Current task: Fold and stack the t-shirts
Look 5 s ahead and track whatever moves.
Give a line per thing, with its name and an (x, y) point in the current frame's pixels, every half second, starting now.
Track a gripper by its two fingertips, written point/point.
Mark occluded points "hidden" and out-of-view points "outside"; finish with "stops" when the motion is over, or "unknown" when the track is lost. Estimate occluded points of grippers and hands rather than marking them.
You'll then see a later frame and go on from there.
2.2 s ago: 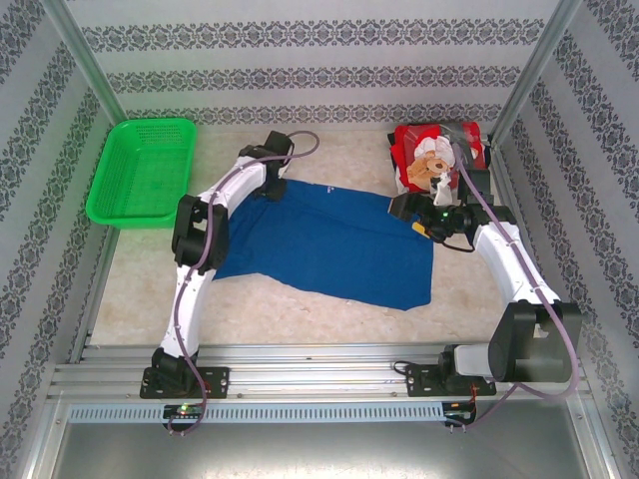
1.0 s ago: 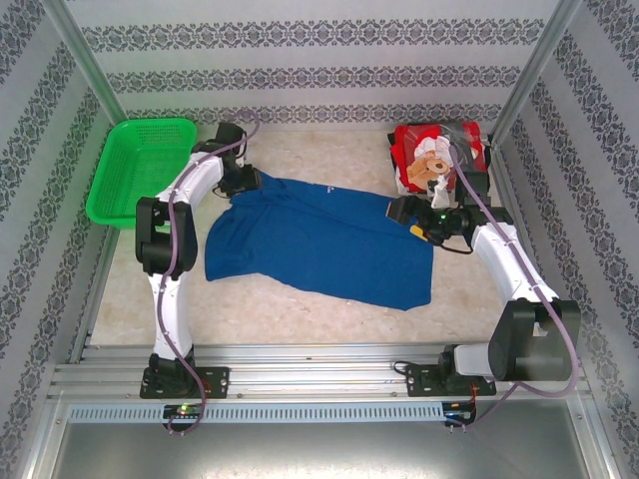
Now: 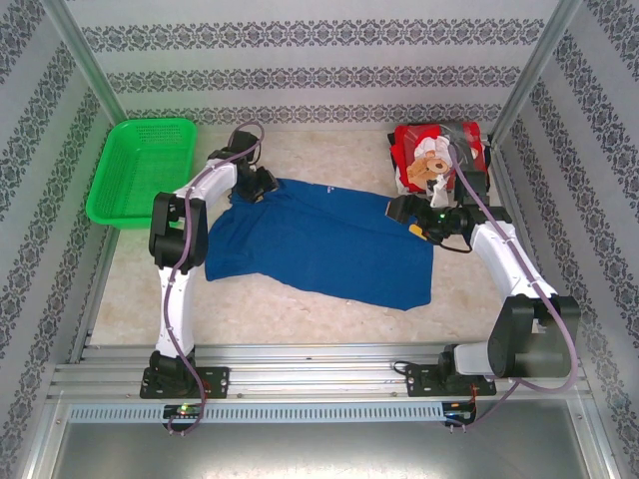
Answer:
robot's left gripper: (262, 196)/(272, 189) (268, 193)/(268, 192) (279, 198)/(279, 198) (284, 216)/(284, 216) (288, 233)/(288, 233) (268, 237)/(283, 225) (238, 218)/(249, 206) (244, 208)/(250, 201) (246, 207)/(246, 207) (238, 209)/(245, 202) (241, 212)/(247, 206)

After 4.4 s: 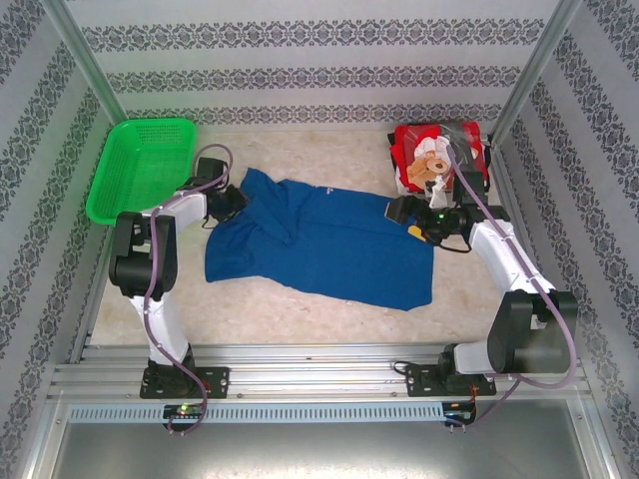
blue t-shirt: (324, 242) (324, 242) (324, 242) (323, 242) (323, 242) (323, 242) (323, 242) (312, 237) (300, 233) stops
robot's left gripper: (239, 208)/(244, 203) (240, 211)/(247, 204) (244, 205)/(245, 204) (239, 199)/(239, 199) (230, 217)/(234, 214) (217, 188)/(234, 175) (261, 193)/(267, 188) (239, 191)/(244, 186) (232, 188)/(243, 178) (213, 149)/(228, 134) (196, 286)/(213, 271)
robot's right gripper: (386, 214)/(408, 230) (386, 214)/(408, 230) (386, 213)/(408, 228) (386, 213)/(408, 228) (386, 213)/(408, 228) (394, 219)/(420, 235) (397, 224)/(416, 234) (392, 220)/(413, 227) (376, 200)/(399, 206) (387, 211)/(415, 218) (380, 270)/(410, 279)

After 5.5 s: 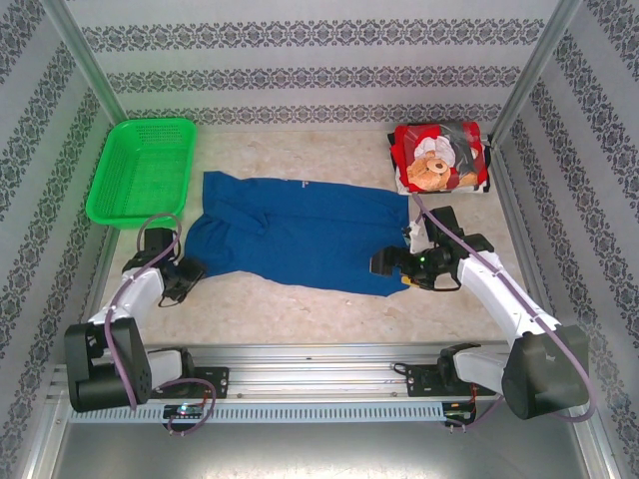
robot's left gripper: (189, 288)/(202, 274) (193, 270)/(198, 264) (196, 232)/(196, 231) (208, 215)/(208, 215) (211, 207)/(212, 207) (211, 198)/(222, 185) (225, 256)/(235, 247) (231, 252)/(238, 244) (233, 246)/(236, 243) (233, 237)/(233, 237) (227, 243)/(227, 243)
robot's right gripper: (373, 270)/(401, 280) (370, 271)/(398, 281) (369, 267)/(397, 277) (368, 265)/(396, 274) (368, 266)/(396, 276) (367, 265)/(395, 275) (367, 263)/(396, 272) (368, 260)/(396, 268) (370, 261)/(397, 270) (371, 264)/(399, 274) (376, 277)/(404, 289)

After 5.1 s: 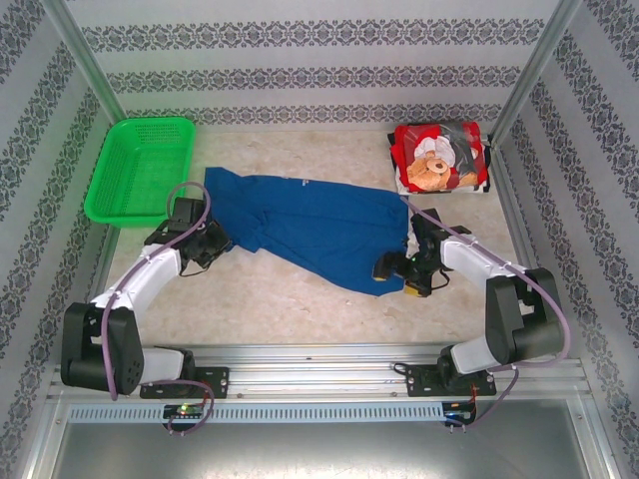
robot's right gripper: (378, 278)/(405, 291) (384, 281)/(403, 291) (394, 279)/(395, 279) (386, 262)/(396, 268) (389, 269)/(402, 276) (393, 282)/(406, 289) (396, 287)/(399, 289) (396, 284)/(397, 285) (381, 256)/(382, 256) (378, 241)/(391, 248) (372, 253)/(384, 259)

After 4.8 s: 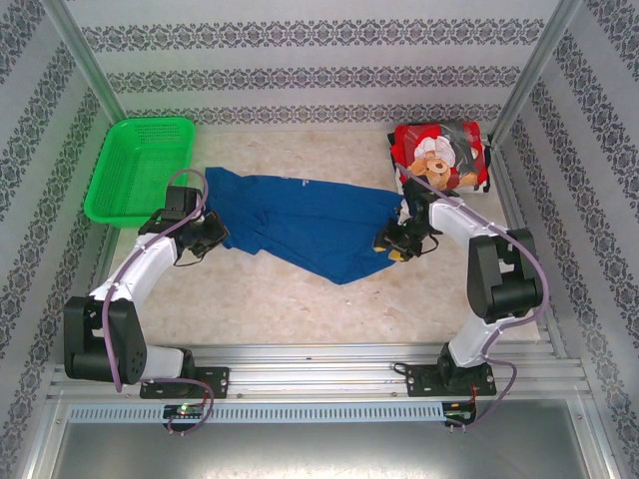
robot's left gripper: (224, 234)/(224, 234) (224, 235)/(224, 234) (223, 234)/(223, 234) (209, 231)/(209, 231) (191, 238)/(191, 238) (188, 220)/(188, 220) (191, 195)/(192, 195) (194, 187)/(194, 187) (198, 182)/(198, 182) (204, 181)/(204, 181) (211, 175)/(211, 175)
robot's right gripper: (377, 250)/(389, 256) (368, 253)/(380, 260) (369, 254)/(377, 259) (382, 253)/(383, 254) (405, 275)/(406, 276) (411, 278)/(412, 279) (410, 251)/(411, 251) (411, 236)/(411, 237) (410, 227)/(411, 227) (409, 227)/(411, 229) (401, 218)/(423, 229)

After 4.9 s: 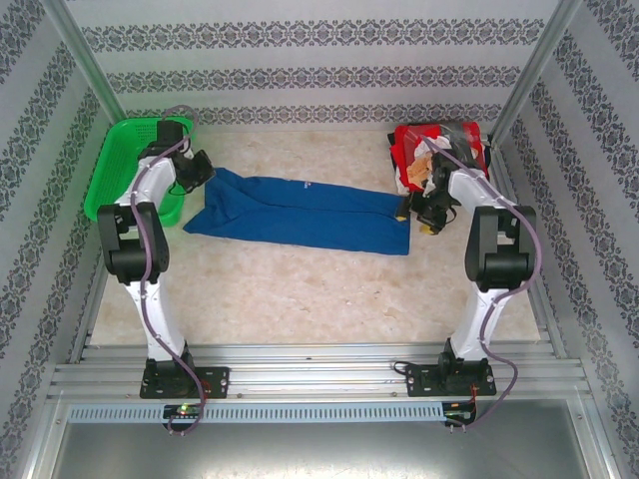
robot's left gripper: (210, 175)/(210, 175) (205, 174)/(222, 160) (195, 216)/(214, 201) (192, 231)/(205, 220) (190, 228)/(193, 226) (176, 244)/(184, 237) (204, 221)/(218, 210) (217, 230)/(227, 220) (222, 225)/(226, 221) (227, 197)/(227, 197) (238, 187)/(238, 186)
robot's right gripper: (401, 219)/(421, 230) (393, 220)/(421, 234) (387, 232)/(414, 245) (382, 241)/(409, 255) (380, 238)/(406, 252) stops

